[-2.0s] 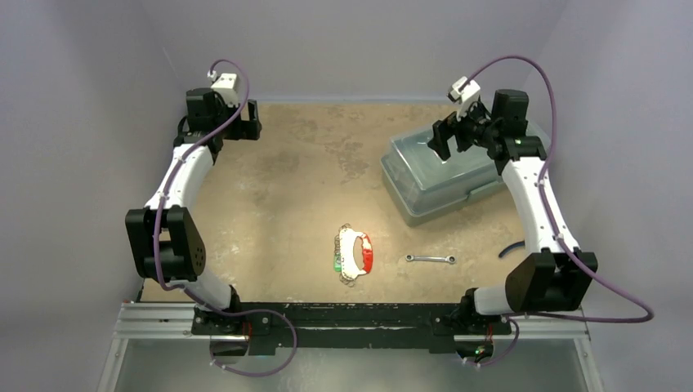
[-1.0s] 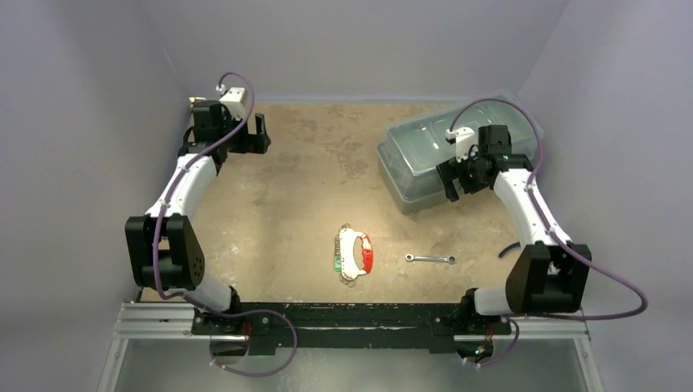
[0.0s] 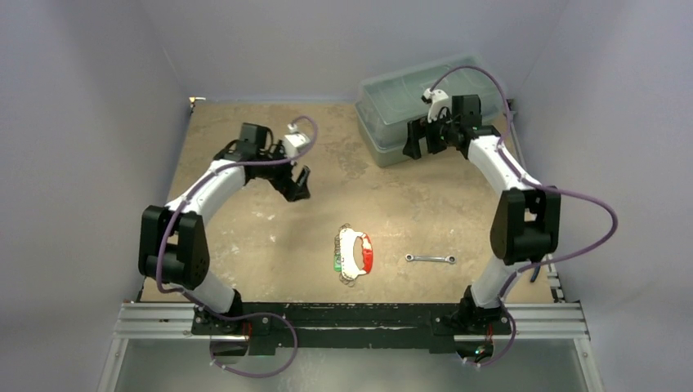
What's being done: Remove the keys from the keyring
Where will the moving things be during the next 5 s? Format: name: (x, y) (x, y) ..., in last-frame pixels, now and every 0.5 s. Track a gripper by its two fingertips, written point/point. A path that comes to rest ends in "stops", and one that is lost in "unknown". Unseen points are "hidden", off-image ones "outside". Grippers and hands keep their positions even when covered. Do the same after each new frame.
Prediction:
metal keyring holder with red handle: (355, 253) (355, 253) (355, 253) (365, 251) (363, 248) (364, 247) (368, 245) (368, 245) (361, 230) (348, 191) (349, 183)
key with green tag: (338, 263) (338, 263) (338, 263) (339, 261) (338, 261) (338, 261) (339, 259) (338, 256) (332, 237) (323, 202) (331, 188)
robot's left gripper: (294, 177)/(310, 196) (327, 235)/(331, 248) (332, 249)/(340, 251) (351, 239)/(357, 239) (340, 226)/(345, 228) (333, 235)/(337, 245) (345, 237)/(351, 253) (355, 237)/(358, 243) (341, 220)/(342, 221) (335, 188)/(335, 188) (335, 180)/(335, 180)
robot's right gripper: (404, 151)/(427, 142) (394, 191)/(409, 181) (373, 224)/(379, 220) (364, 248)/(365, 248) (364, 245)/(364, 245) (370, 237)/(371, 237) (373, 234)/(374, 233) (379, 215)/(381, 214) (375, 196)/(387, 190) (367, 195)/(376, 193) (350, 185)/(355, 184)

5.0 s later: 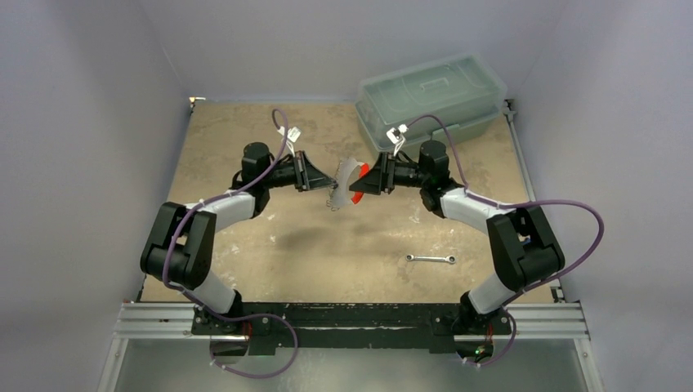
metal keyring holder with red handle: (349, 183) (348, 176) (354, 179) (347, 200) (346, 206) (339, 191) (338, 171) (339, 165) (340, 162) (341, 158) (342, 145)
key with green tag: (331, 188) (333, 183) (355, 201) (342, 225) (337, 232) (330, 217) (331, 198) (346, 195) (346, 189) (346, 183) (344, 173)
robot's left gripper: (335, 181)/(335, 181) (332, 177)/(334, 177) (294, 157)/(304, 177) (319, 172)/(321, 196) (331, 202)/(331, 207) (323, 189)/(324, 191) (325, 174)/(326, 175) (329, 167)/(329, 168) (329, 165)/(329, 167) (315, 155)/(322, 164) (304, 153)/(313, 164)
robot's right gripper: (350, 186)/(356, 184) (351, 179)/(351, 179) (359, 170)/(359, 170) (356, 205)/(356, 204) (351, 206)/(351, 205) (356, 195)/(357, 179) (349, 188)/(350, 177) (345, 180)/(345, 176) (344, 175)/(345, 175) (345, 169)/(345, 169) (345, 154)/(345, 154)

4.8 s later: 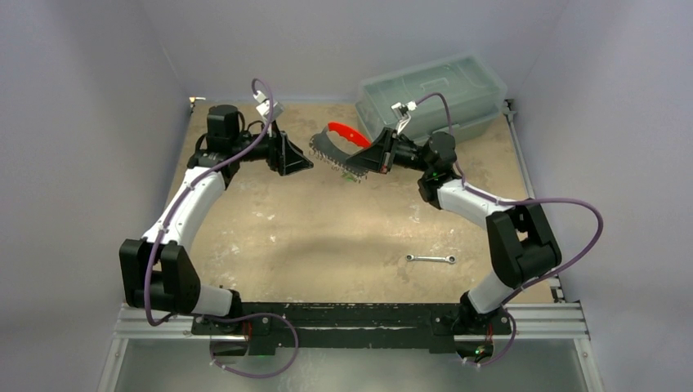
metal keyring holder with red handle: (342, 149) (341, 136) (338, 131) (337, 131) (337, 131) (339, 130) (341, 128) (339, 129) (338, 130) (338, 130) (346, 133)
key with green tag: (348, 177) (338, 165) (341, 160) (340, 160) (340, 158) (340, 158) (339, 158) (337, 158) (338, 160) (339, 162) (337, 166)
robot's left gripper: (304, 152)/(313, 163) (313, 156)/(320, 167) (328, 153)/(334, 165) (336, 153)/(340, 161) (337, 155)/(337, 156) (337, 164)/(337, 165) (337, 158)/(338, 159) (337, 154)/(340, 158) (339, 154)/(343, 159) (342, 155)/(343, 157) (342, 163)/(343, 164)
robot's right gripper: (346, 159)/(346, 159) (344, 143)/(344, 143) (341, 141)/(341, 141) (340, 142)/(340, 142) (340, 141)/(340, 141) (344, 141)/(344, 141) (344, 138)/(344, 138) (343, 138)/(343, 138) (341, 139)/(341, 139) (341, 139)/(341, 139) (347, 140)/(347, 140)

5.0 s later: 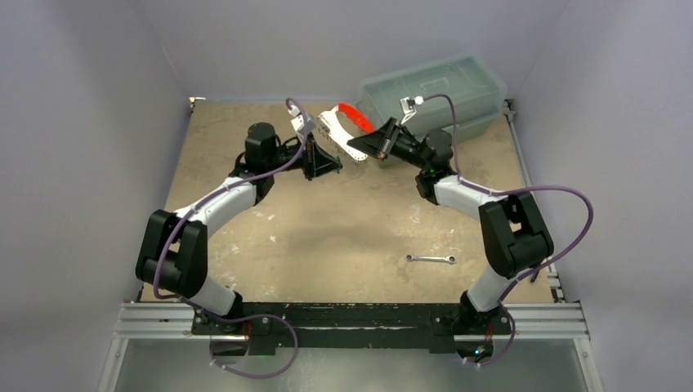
metal keyring holder with red handle: (345, 132) (348, 146) (341, 166) (330, 189) (318, 213) (316, 225) (316, 226) (318, 227) stops
key with green tag: (338, 166) (328, 172) (321, 184) (313, 194) (307, 202) (303, 215) (304, 218) (306, 219) stops
robot's left gripper: (342, 164)/(342, 164) (330, 173)/(331, 174) (326, 177)/(327, 178) (318, 193)/(319, 194) (315, 201)/(315, 202) (313, 214)/(313, 216) (311, 222)/(311, 223) stops
robot's right gripper: (348, 141)/(348, 141) (348, 157)/(349, 157) (344, 173)/(346, 173) (344, 187)/(348, 183) (351, 209)/(357, 201) (349, 201)/(351, 195) (331, 207)/(332, 202) (331, 220)/(331, 218) (330, 236)/(330, 232) (328, 221)/(327, 214) (325, 211)/(325, 203)

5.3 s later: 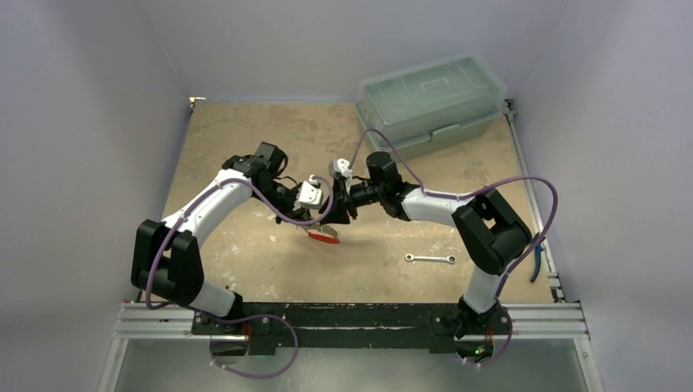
key with green tag: (310, 222) (310, 222) (310, 221) (311, 220) (312, 219) (311, 214) stops
robot's left gripper: (312, 223)/(312, 224) (313, 225)/(312, 226) (308, 223)/(308, 225) (312, 224)/(312, 225) (315, 220)/(314, 222) (313, 210)/(313, 212) stops
robot's right gripper: (319, 221)/(319, 212) (317, 222)/(317, 220) (318, 222)/(318, 222) (317, 212)/(317, 212) (318, 210)/(318, 210) (320, 213)/(320, 213) (322, 210)/(322, 210) (321, 209)/(321, 208) (319, 209)/(319, 205) (322, 206)/(321, 200) (320, 214)/(318, 208)

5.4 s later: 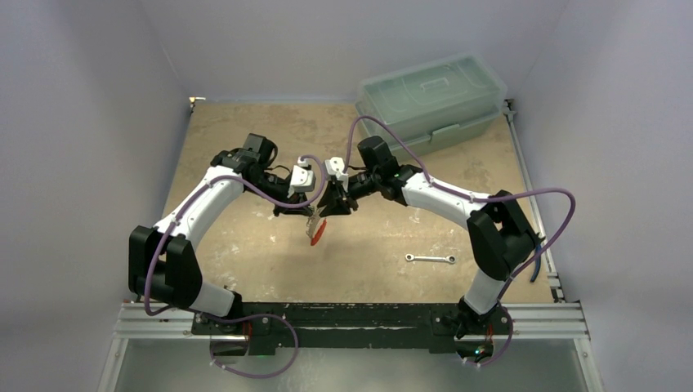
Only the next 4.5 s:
metal keyring holder with red handle: (316, 226) (318, 221) (320, 216) (321, 212) (320, 210) (319, 214) (315, 212) (323, 205) (325, 208) (319, 209)
key with green tag: (310, 211) (311, 209) (312, 207) (314, 202) (314, 200) (315, 200) (314, 195) stops
robot's left gripper: (313, 213)/(313, 214) (314, 212)/(314, 214) (313, 210)/(313, 211) (318, 203)/(318, 205) (319, 201)/(319, 203) (318, 199)/(318, 200) stops
robot's right gripper: (319, 215)/(317, 208) (317, 213)/(317, 213) (320, 203)/(320, 203) (319, 191)/(318, 190) (321, 192)/(321, 192) (324, 199)/(324, 199) (322, 197)/(322, 197) (318, 188)/(318, 188) (319, 189)/(319, 188) (319, 195)/(319, 194)

